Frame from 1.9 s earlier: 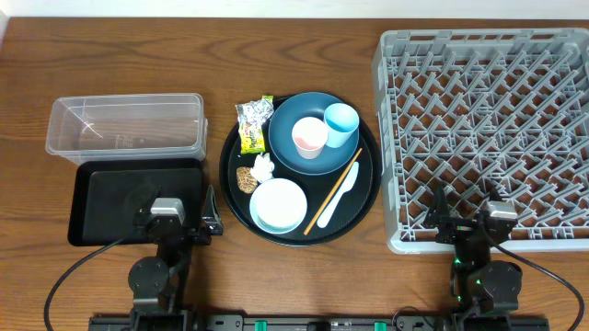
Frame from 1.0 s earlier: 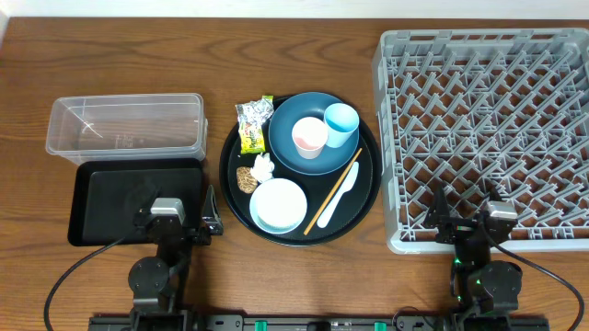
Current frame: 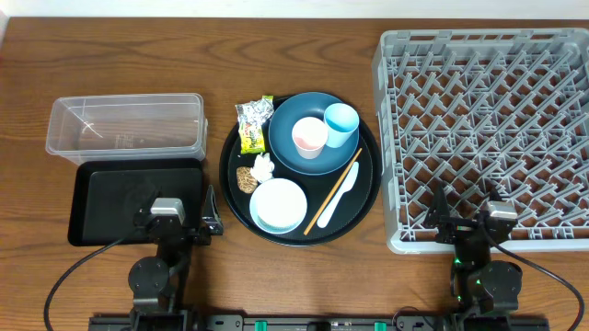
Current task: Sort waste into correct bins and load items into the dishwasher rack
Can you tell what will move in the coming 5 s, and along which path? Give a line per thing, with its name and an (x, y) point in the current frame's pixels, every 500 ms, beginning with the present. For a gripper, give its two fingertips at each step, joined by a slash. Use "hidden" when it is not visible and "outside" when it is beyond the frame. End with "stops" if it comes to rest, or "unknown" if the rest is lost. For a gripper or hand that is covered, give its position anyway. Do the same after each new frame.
robot's left gripper: (164, 188)/(211, 188) (164, 188)/(211, 188) (164, 188)/(211, 188) (170, 185)/(217, 189) (148, 168)/(203, 169) (150, 121)/(205, 117) (203, 120)/(225, 115) (223, 126)/(244, 121) (233, 132)/(253, 129) (237, 135)/(258, 131) (239, 141)/(260, 137)

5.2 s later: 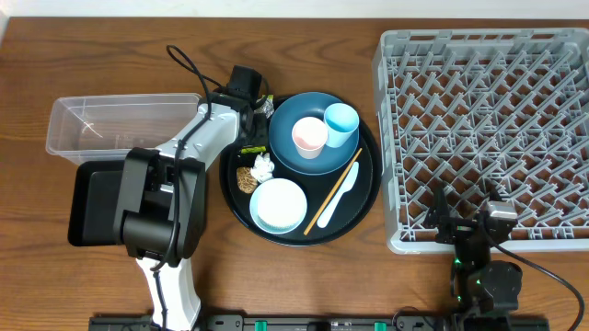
yellow and silver foil wrapper: (253, 123) (255, 122) (257, 121) (219, 87) (182, 53) (81, 94) (101, 117) (113, 137) stops
robot's left gripper: (239, 141)/(260, 137) (244, 140)/(254, 139) (248, 140)/(249, 140) (245, 116)/(246, 115) (164, 91)/(165, 90) (93, 123)/(93, 122) (109, 134)/(109, 133) (101, 138)/(108, 114) (132, 111)/(149, 92) (214, 154)/(238, 146) (220, 161)/(244, 157)

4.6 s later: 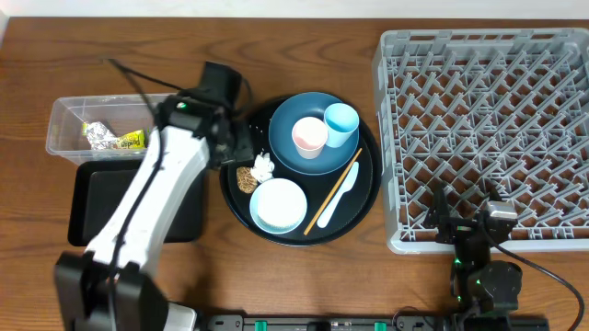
crumpled white napkin: (262, 167) (262, 167) (262, 167) (262, 167) (262, 167) (262, 167) (262, 167) (262, 167) (262, 168) (263, 166) (236, 137)
robot's left gripper: (219, 157)/(243, 150) (220, 161)/(244, 157) (226, 164)/(251, 160) (237, 163)/(263, 159) (242, 167)/(267, 164) (244, 167)/(268, 164) (246, 168)/(270, 166) (248, 168)/(270, 165) (250, 166)/(269, 164) (260, 162)/(261, 162) (242, 117)/(243, 117)

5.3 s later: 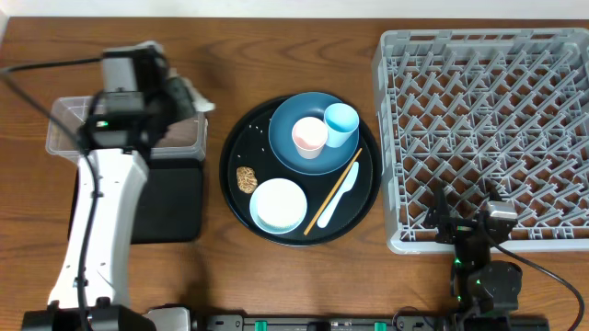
crumpled white napkin: (191, 97) (150, 113) (146, 125) (150, 131) (149, 131) hidden (149, 131) stops
robot's left gripper: (176, 96)/(177, 95) (136, 110)/(137, 110) (132, 125)/(135, 123) (121, 125)/(140, 109) (112, 116)/(134, 99) (186, 167)/(218, 156) (209, 180)/(240, 172) (230, 177)/(259, 171) (234, 179)/(262, 174) (235, 181)/(262, 174) (241, 181)/(257, 177)

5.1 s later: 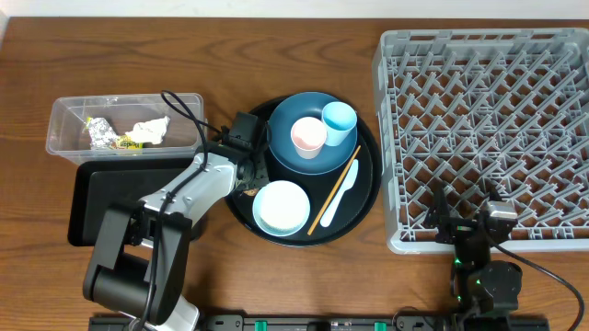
brown food scrap: (249, 183) (202, 179) (154, 174) (117, 177) (108, 201) (104, 213) stops
robot's left gripper: (242, 180)/(257, 176) (243, 169)/(257, 166) (181, 152)/(195, 144) (87, 185)/(97, 172) (96, 209)/(104, 198) (91, 216)/(107, 194) (72, 201)/(89, 175) (152, 172)/(173, 153) (248, 183)/(275, 180) (291, 200)/(316, 201) (291, 199)/(316, 200)

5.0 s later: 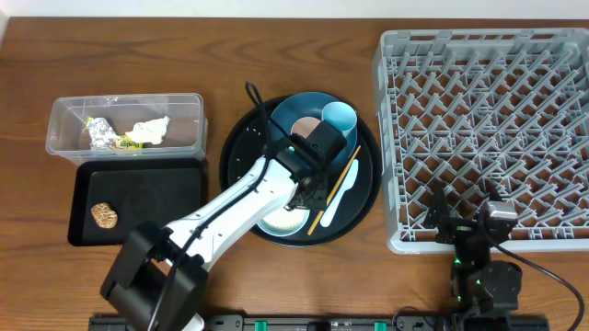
light blue bowl of rice: (281, 208) (281, 208) (281, 208) (281, 208) (281, 208) (279, 207) (276, 206) (269, 203) (243, 190) (208, 181) (179, 178)
robot's left gripper: (291, 199)/(316, 200) (293, 200)/(317, 200) (298, 204)/(322, 205) (300, 209)/(314, 210) (300, 208)/(310, 209) (303, 209)/(305, 209) (303, 210)/(304, 210) (302, 207)/(303, 207) (274, 191)/(275, 191) (226, 170)/(227, 169) (188, 163)/(188, 162)

